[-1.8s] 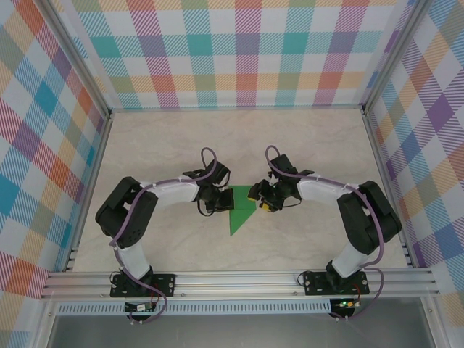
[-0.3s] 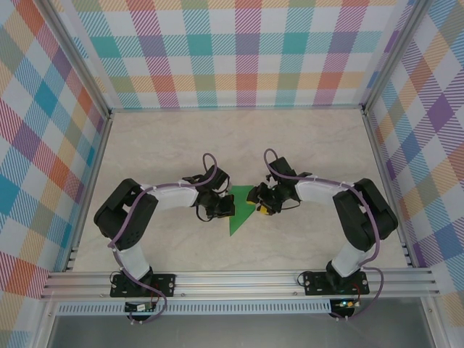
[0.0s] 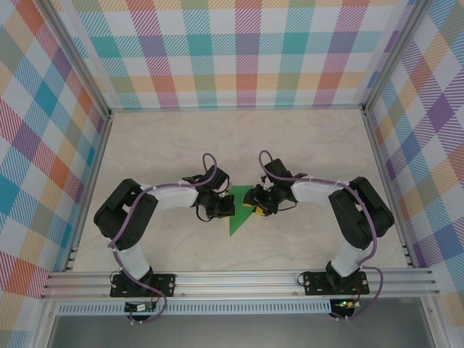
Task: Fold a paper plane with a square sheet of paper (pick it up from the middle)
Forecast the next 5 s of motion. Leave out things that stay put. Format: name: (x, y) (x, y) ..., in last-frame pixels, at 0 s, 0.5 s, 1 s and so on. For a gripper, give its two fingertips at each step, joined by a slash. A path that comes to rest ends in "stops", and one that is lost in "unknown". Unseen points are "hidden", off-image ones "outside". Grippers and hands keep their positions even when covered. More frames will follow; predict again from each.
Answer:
green folded paper: (241, 205) (241, 205) (242, 202) (246, 197) (253, 190) (254, 195) (253, 198) stops
robot's left gripper: (232, 214)/(232, 214) (232, 214)/(232, 214) (227, 211)/(232, 210) (221, 195)/(236, 192) (221, 189)/(239, 190) (220, 187)/(240, 190) (227, 200)/(245, 208) (235, 202)/(246, 210) (240, 202)/(245, 208) (239, 204)/(245, 210) (241, 206)/(244, 209)
robot's right gripper: (244, 205)/(253, 210) (241, 203)/(246, 207) (244, 207)/(244, 207) (253, 198)/(253, 198) (259, 188)/(259, 188) (256, 186)/(256, 186) (254, 195)/(254, 195) (252, 196)/(253, 197) (251, 194)/(254, 198) (252, 194)/(254, 196) (250, 190)/(256, 197)

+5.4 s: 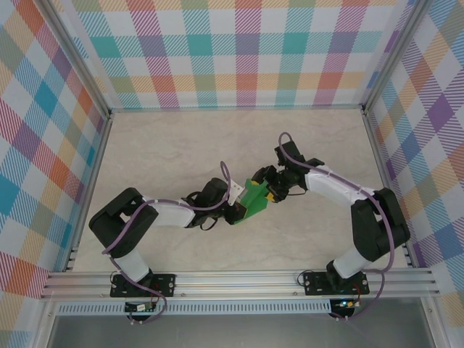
robot's left gripper: (245, 209)/(247, 210) (246, 211)/(247, 211) (245, 209)/(246, 209) (245, 210)/(246, 209) (241, 211)/(247, 210) (230, 202)/(241, 199) (240, 203)/(244, 201) (246, 208)/(248, 207) (246, 209)/(247, 209) stops
robot's right gripper: (254, 183)/(265, 195) (252, 192)/(262, 199) (251, 197)/(258, 202) (249, 196)/(256, 201) (249, 198)/(257, 203) stops

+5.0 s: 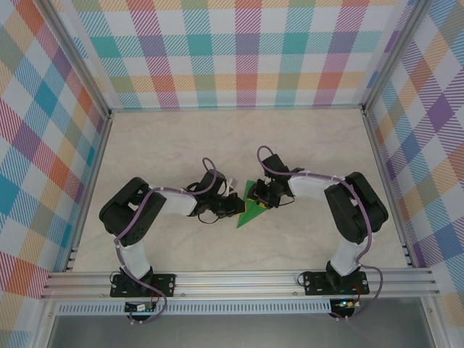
robot's right gripper: (251, 199)/(259, 204) (251, 200)/(259, 204) (251, 200)/(258, 204) (251, 200)/(259, 204) (251, 200)/(259, 205) (251, 201)/(259, 206) (251, 202)/(259, 206) (251, 199)/(259, 204) (250, 196)/(253, 197) (248, 201)/(249, 202) (252, 204)/(252, 204)

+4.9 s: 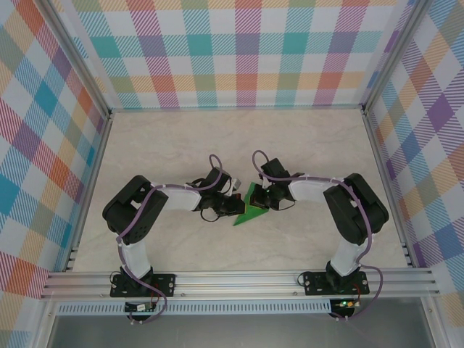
robot's right gripper: (252, 204)/(252, 204) (254, 199)/(257, 201) (254, 195)/(265, 199) (257, 196)/(265, 199) (258, 197)/(265, 199) (259, 197)/(266, 199) (261, 198)/(266, 199) (257, 193)/(264, 196) (253, 201)/(253, 201) (254, 203)/(254, 203) (274, 182)/(274, 182)

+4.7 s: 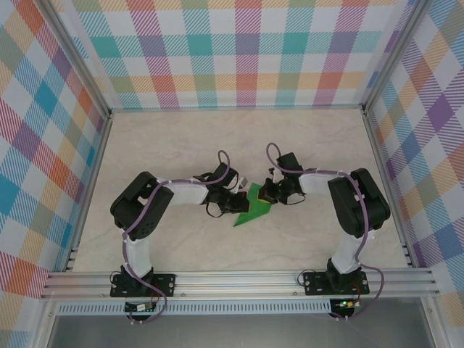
robot's left gripper: (248, 212)/(248, 212) (248, 212)/(248, 212) (248, 212)/(248, 212) (248, 212)/(248, 212) (249, 211)/(249, 211) (248, 211)/(252, 210) (247, 218)/(249, 217) (244, 222)/(246, 221) (243, 225)/(244, 224) (232, 231)/(232, 231) (241, 218)/(241, 218)
robot's right gripper: (259, 198)/(259, 198) (268, 181)/(268, 181) (256, 197)/(256, 197) (270, 182)/(270, 182) (254, 201)/(254, 201) stops

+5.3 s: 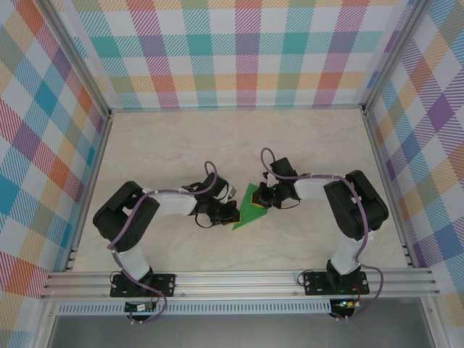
green folded paper: (254, 204) (254, 204) (255, 204) (255, 204) (255, 204) (254, 204) (254, 204) (253, 204) (246, 167) (244, 160) (243, 160)
robot's left gripper: (240, 221)/(240, 221) (239, 222)/(239, 222) (239, 222)/(239, 222) (238, 222)/(238, 222) (238, 222)/(238, 222) (239, 202)/(252, 199) (222, 192)/(243, 185) (218, 192)/(237, 182) (218, 188)/(231, 173) (230, 173)/(234, 158) (235, 165)/(235, 158)
robot's right gripper: (253, 203)/(253, 203) (246, 200)/(246, 201) (242, 212)/(242, 212) (249, 207)/(249, 207) (276, 182)/(276, 182) (266, 190)/(274, 197) (253, 201)/(260, 207) (250, 196)/(252, 198) (250, 160)/(250, 160) (247, 147)/(247, 147) (246, 152)/(246, 152)

